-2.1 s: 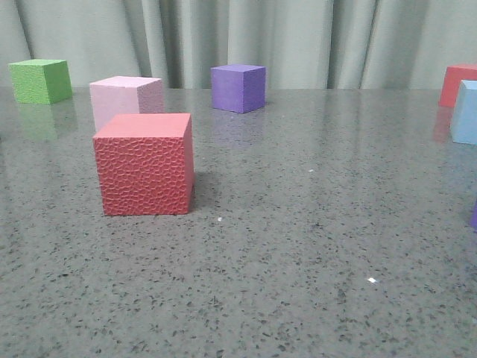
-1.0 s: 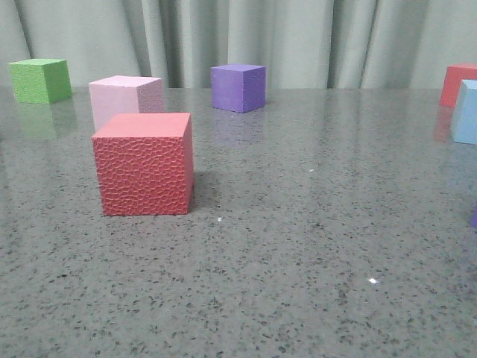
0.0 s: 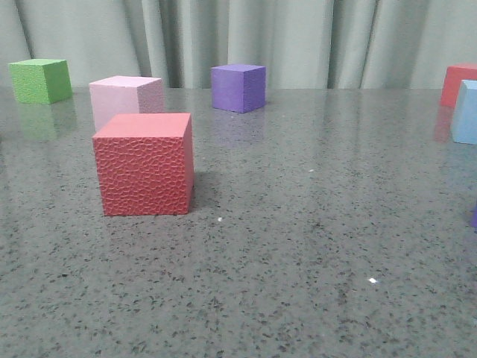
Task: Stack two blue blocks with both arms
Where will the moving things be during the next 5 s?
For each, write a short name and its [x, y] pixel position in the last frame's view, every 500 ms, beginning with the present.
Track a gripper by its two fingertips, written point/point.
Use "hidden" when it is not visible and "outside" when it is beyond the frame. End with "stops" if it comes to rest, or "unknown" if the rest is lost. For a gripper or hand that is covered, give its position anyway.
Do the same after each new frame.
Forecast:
light blue block: [476, 112] [476, 112] [476, 112] [476, 112] [476, 112] [476, 112] [476, 112] [476, 112] [475, 112] [446, 79] [399, 22]
robot's right gripper: outside outside outside outside outside outside outside [463, 93]/outside [461, 105]/outside [470, 94]/outside [376, 14]/[422, 21]

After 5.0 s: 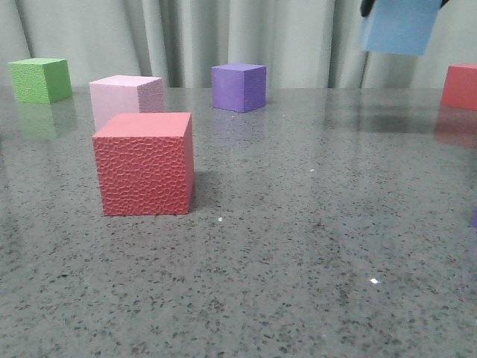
light blue block: [399, 22] [327, 55] [274, 92] [272, 102] [269, 111] stops
robot's right gripper: [376, 14]/[422, 21] [293, 55]/[335, 63] [253, 83]/[294, 91] [250, 95]/[291, 103] [247, 102]/[288, 110] [242, 97]/[291, 106] [252, 25]/[303, 33] outside outside outside outside

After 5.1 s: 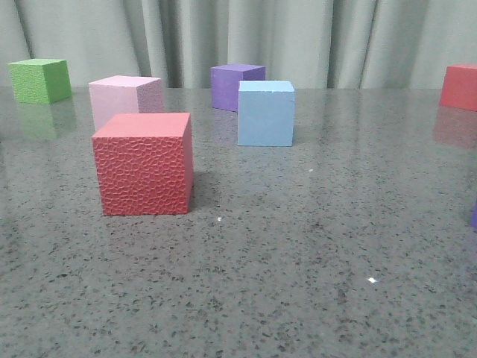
light blue block: hidden hidden hidden hidden hidden hidden hidden hidden [0, 0] [23, 0] [46, 0]

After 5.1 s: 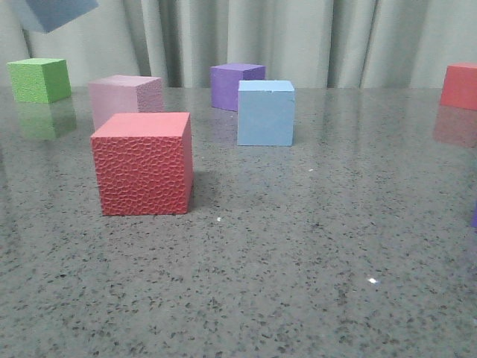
light blue block: [51, 0] [113, 4] [175, 7] [238, 11] [258, 9] [259, 10] [259, 25] [258, 37] [255, 44] [253, 49] [256, 50]
robot's left gripper: outside outside outside outside outside outside outside outside/[256, 10] outside/[255, 11] [244, 10]/[253, 23] [243, 9]/[253, 24]

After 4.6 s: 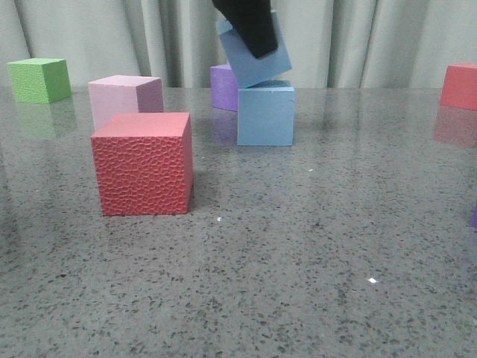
light blue block: [253, 49] [257, 51] [262, 56] stops
robot's left gripper: [244, 10]/[253, 23] [243, 9]/[254, 25] outside/[256, 22] outside outside outside outside outside outside outside outside

